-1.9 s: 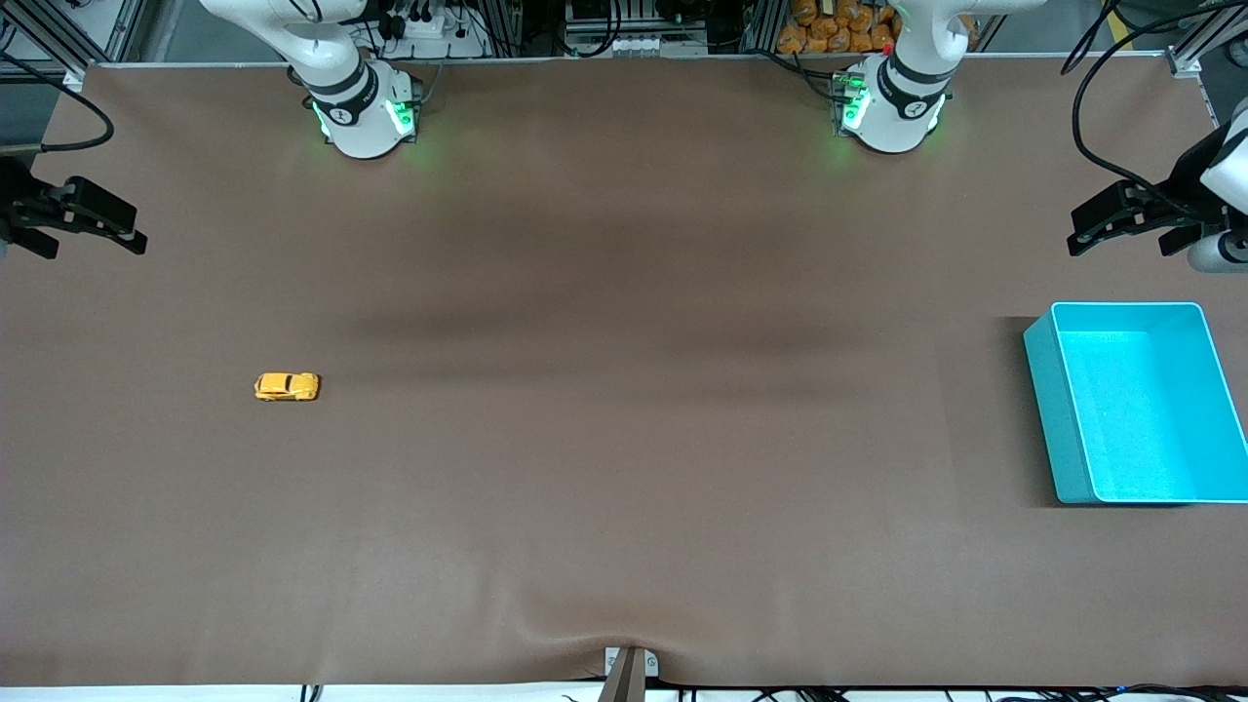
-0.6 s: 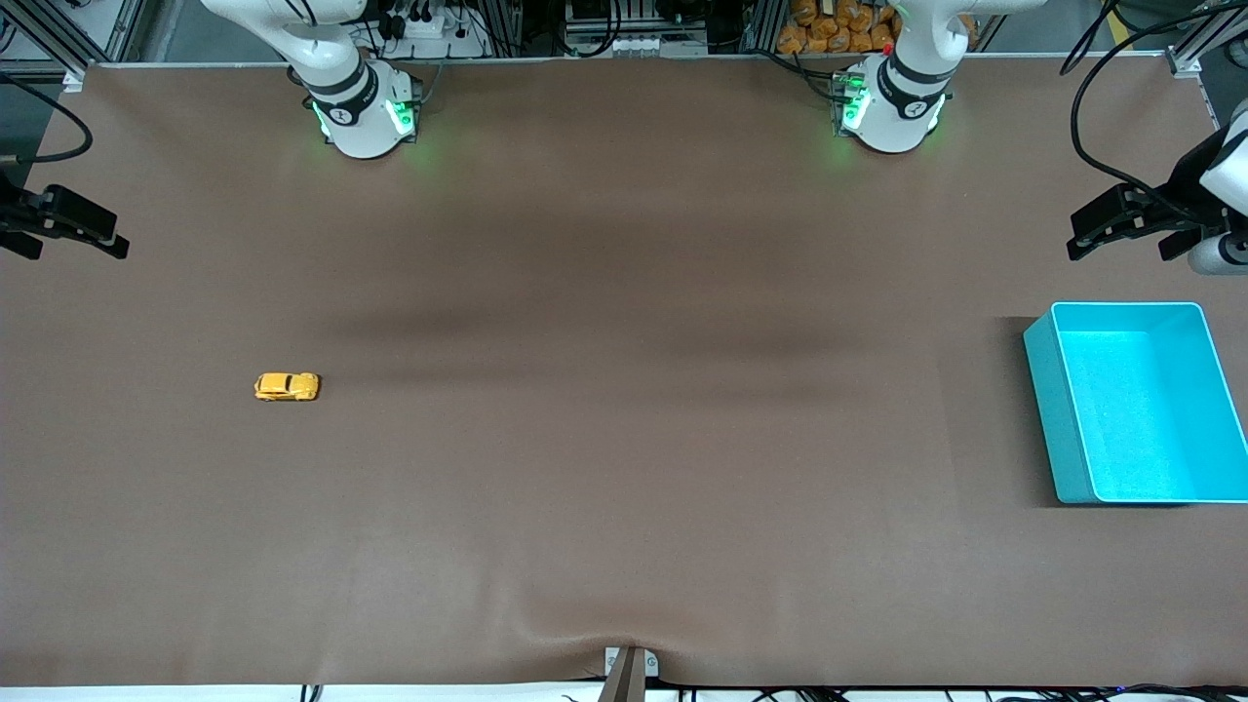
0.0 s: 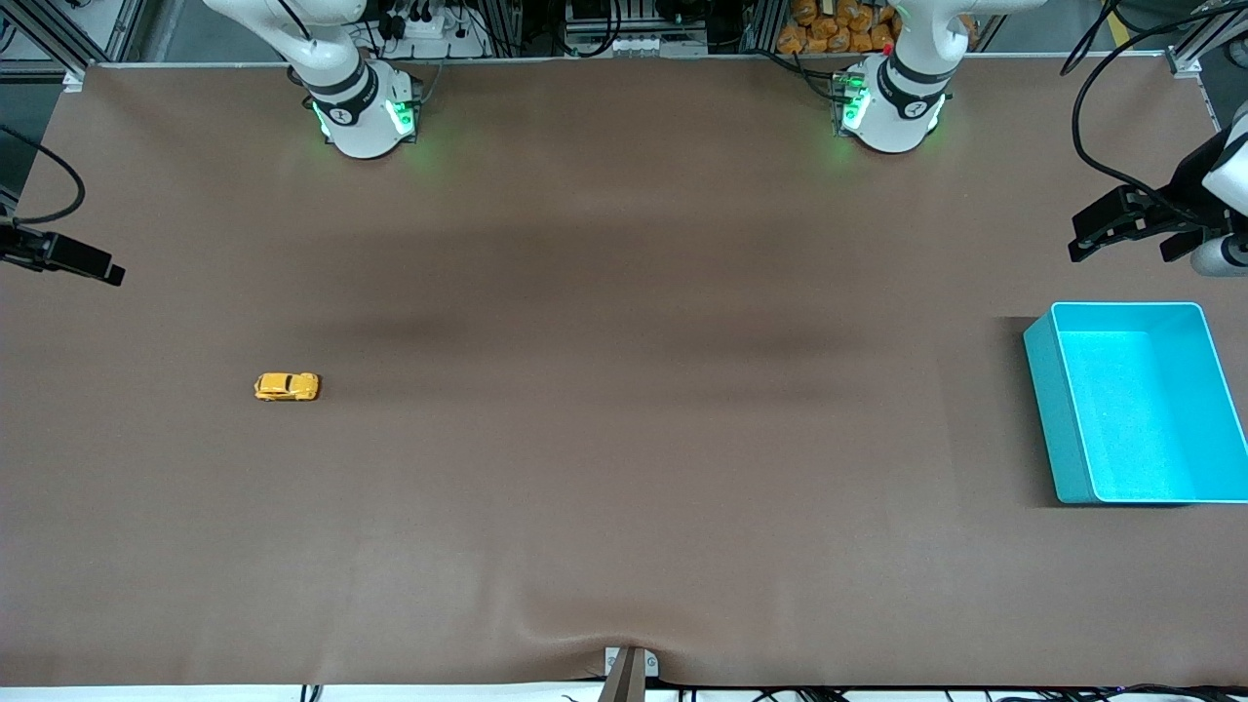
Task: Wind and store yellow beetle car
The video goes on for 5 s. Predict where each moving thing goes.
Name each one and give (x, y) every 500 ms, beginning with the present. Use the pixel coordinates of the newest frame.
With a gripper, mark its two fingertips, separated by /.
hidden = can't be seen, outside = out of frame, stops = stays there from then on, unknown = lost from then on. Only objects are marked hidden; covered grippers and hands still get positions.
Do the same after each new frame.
robot's right gripper: (49, 265)/(120, 278) (87, 283)/(142, 317) (134, 298)/(163, 351) (187, 312)/(193, 371) (227, 327)/(220, 385) (263, 354)/(256, 408) (273, 360)/(265, 412) (270, 363)/(262, 413) (279, 360)/(272, 408) (283, 361)/(276, 405) (286, 364)/(280, 401)

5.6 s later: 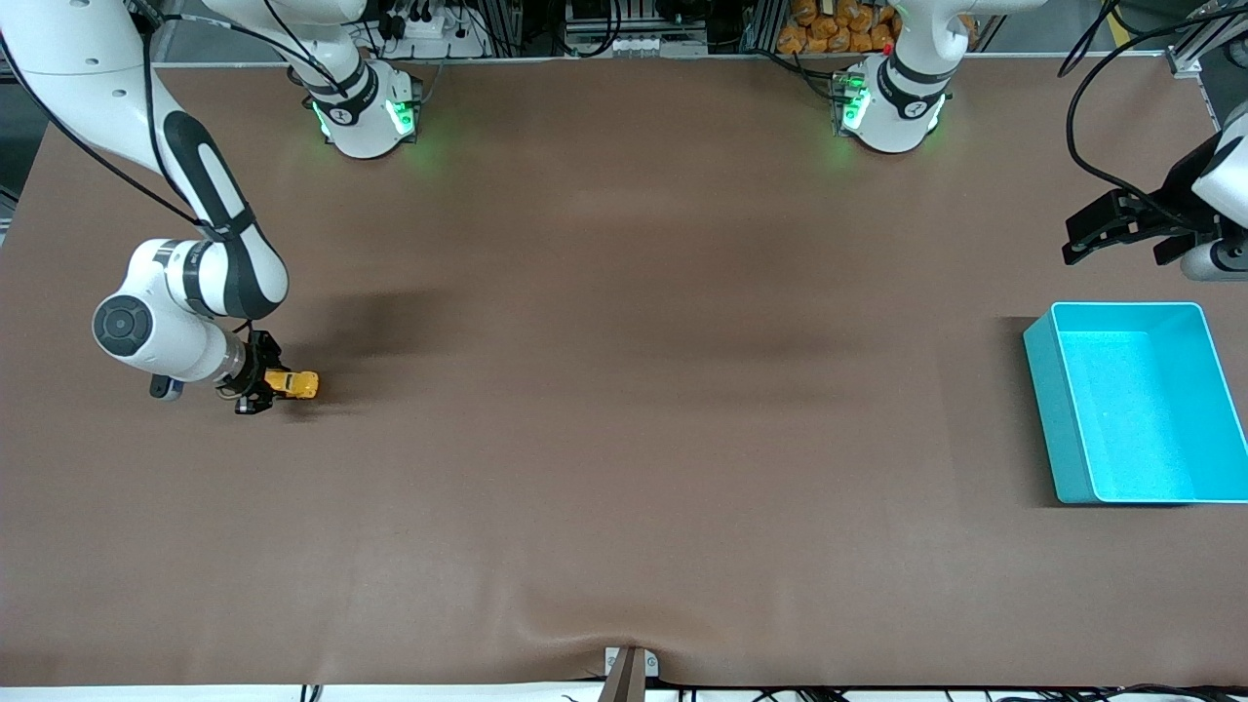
yellow beetle toy car: (287, 384) (283, 383) (280, 383) (276, 382) (263, 382) (248, 382) (227, 382) (211, 382) (200, 380) (202, 380) (276, 383)
robot's right gripper: (284, 371)/(280, 394) (282, 371)/(278, 392) (280, 371)/(277, 392) (273, 371)/(270, 392) (261, 371)/(258, 392) (243, 371)/(240, 392) (226, 371)/(222, 392) (202, 370)/(198, 391) (195, 370)/(191, 391) (200, 363)/(196, 393) (175, 353)/(170, 404)

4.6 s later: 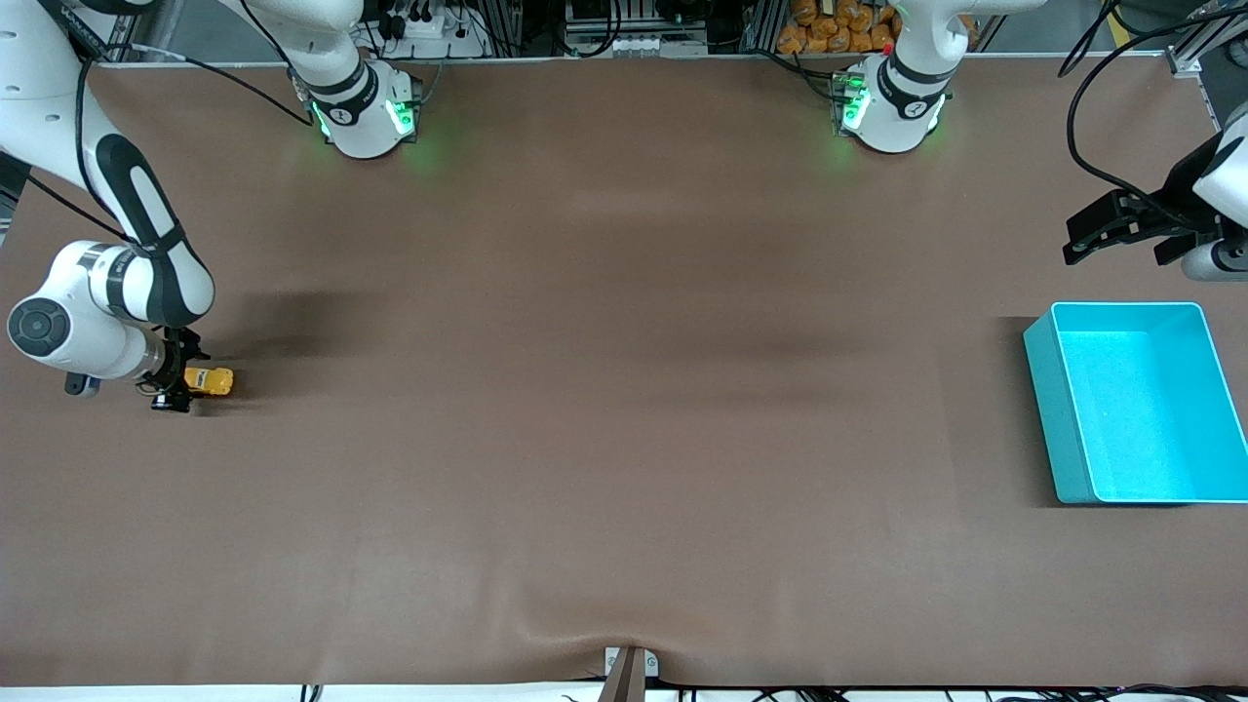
yellow beetle toy car: (203, 380) (291, 384) (538, 384) (766, 373) (933, 359) (993, 352) stops
robot's left gripper: (1070, 257)/(1154, 257) (1070, 257)/(1154, 257) (1070, 257)/(1154, 257) (1071, 257)/(1155, 257) (1072, 258)/(1155, 257) (1072, 258)/(1155, 257) (1070, 259)/(1153, 258) (1062, 276)/(1141, 275) (1032, 314)/(1102, 307) (999, 344)/(1057, 324) (999, 355)/(1045, 326)
robot's right gripper: (203, 360)/(198, 396) (168, 352)/(163, 404) (153, 341)/(150, 397) (130, 332)/(141, 389) (125, 321)/(156, 374) (122, 308)/(175, 346) (133, 306)/(189, 333) (133, 301)/(194, 307) (98, 266)/(163, 269) (80, 215)/(147, 215) (69, 229)/(138, 230)

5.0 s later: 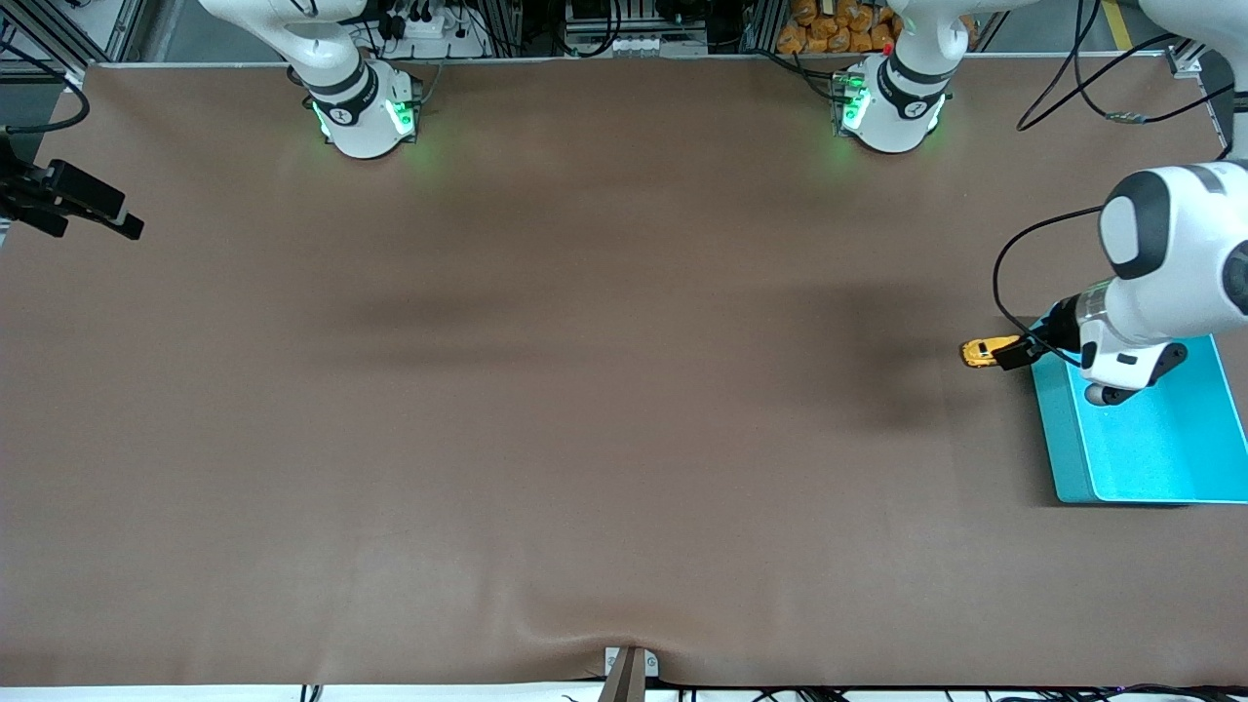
yellow beetle toy car: (995, 351) (995, 351) (996, 351) (996, 351) (996, 352) (995, 353) (992, 356) (1004, 376) (1042, 393) (1083, 401) (1119, 407)
robot's left gripper: (997, 356)/(1042, 326) (977, 367)/(1005, 327) (1004, 375)/(1014, 328) (1005, 385)/(1002, 337) (997, 377)/(994, 330) (1006, 376)/(1001, 332) (1000, 369)/(998, 347) (997, 392)/(999, 368) (1044, 409)/(1052, 385) (1084, 417)/(1099, 397) (1112, 419)/(1134, 406)

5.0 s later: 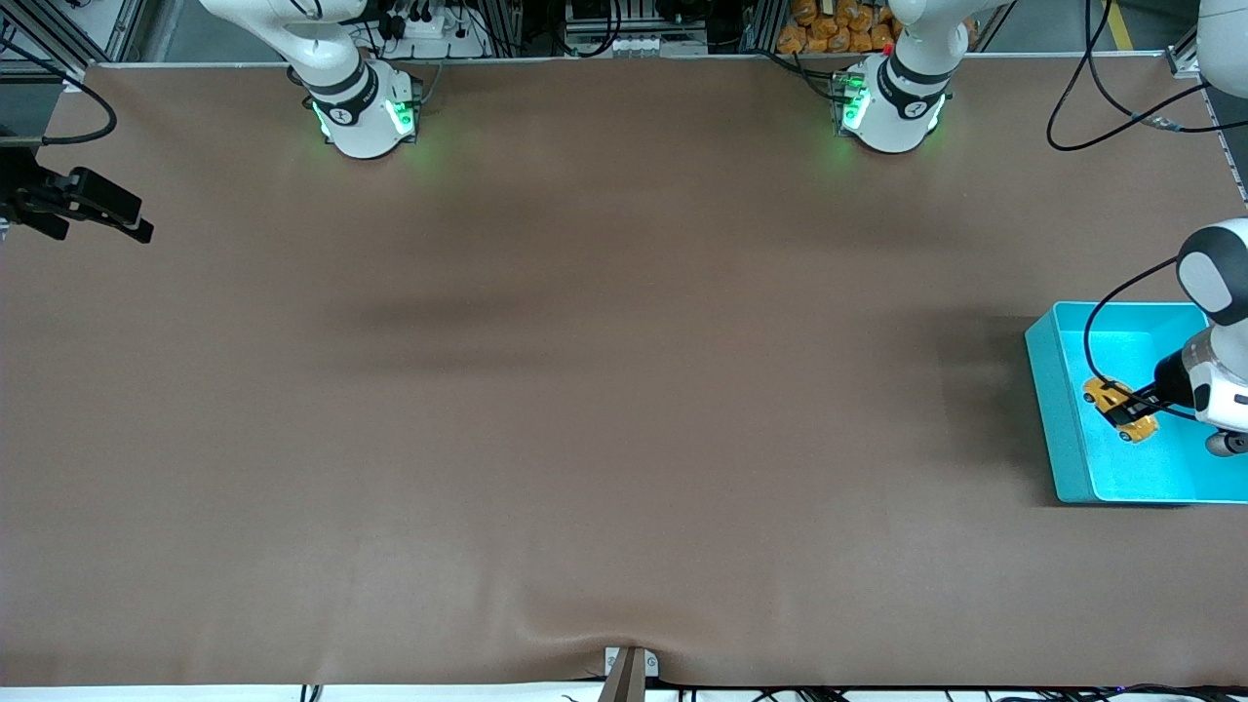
robot's left gripper: (1114, 419)/(1136, 406) (1129, 415)/(1156, 410) (1129, 409)/(1156, 406) (1118, 410)/(1144, 407) (1113, 410)/(1139, 408) (1110, 427)/(1165, 427) (1166, 398)/(1235, 400) (1140, 355)/(1215, 357) (1073, 293)/(1153, 295) (1078, 243)/(1162, 247) (1082, 215)/(1167, 218)

